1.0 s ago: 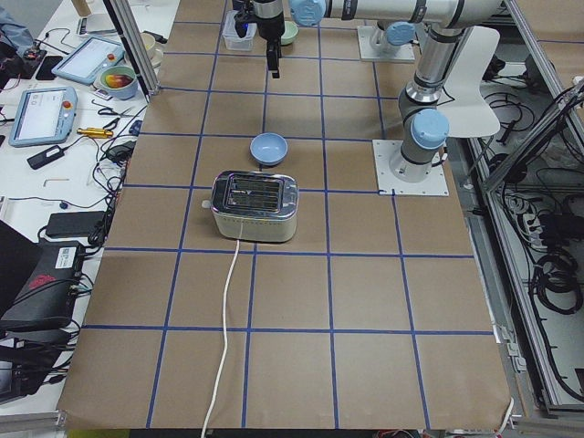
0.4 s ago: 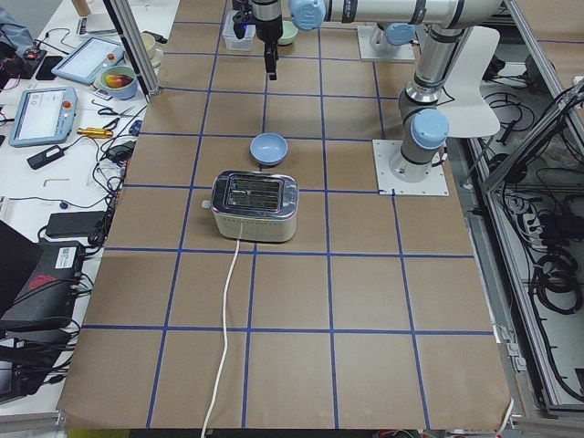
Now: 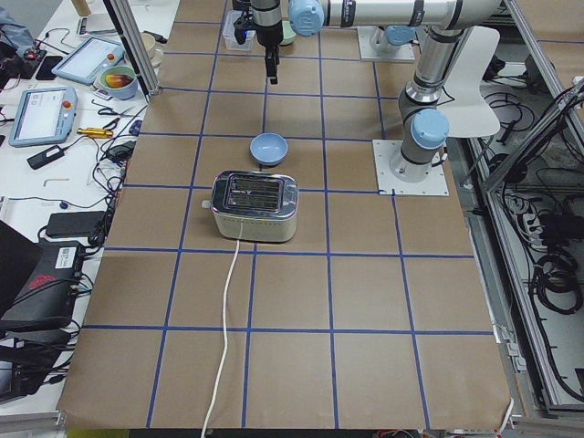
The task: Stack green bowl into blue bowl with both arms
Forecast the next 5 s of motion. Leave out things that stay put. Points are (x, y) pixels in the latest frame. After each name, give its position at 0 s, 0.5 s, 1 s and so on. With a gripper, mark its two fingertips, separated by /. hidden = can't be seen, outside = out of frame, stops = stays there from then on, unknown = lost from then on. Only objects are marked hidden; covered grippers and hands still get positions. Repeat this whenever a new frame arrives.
blue bowl: (268, 149) (268, 149) (268, 149) (267, 147) (258, 128) (260, 103) (262, 82) stops
green bowl: (283, 33) (283, 33) (283, 33) (283, 33) (283, 33) hidden hidden hidden hidden (263, 41) (261, 63)
left gripper: (274, 84)/(273, 78) (274, 105)/(273, 98) (274, 126)/(273, 119) (273, 143)/(272, 136) (259, 119)/(259, 115) (260, 93)/(260, 89) (261, 73)/(261, 69) (256, 79)/(256, 74) (251, 84)/(250, 79) (250, 86)/(249, 80) (259, 76)/(258, 70)
right gripper: outside outside outside (274, 7)/(274, 3) (282, 27)/(281, 21) (279, 24)/(279, 20) (275, 21)/(275, 18) (270, 23)/(270, 20) (265, 26)/(265, 23) (260, 33)/(260, 30) (258, 54)/(258, 51)

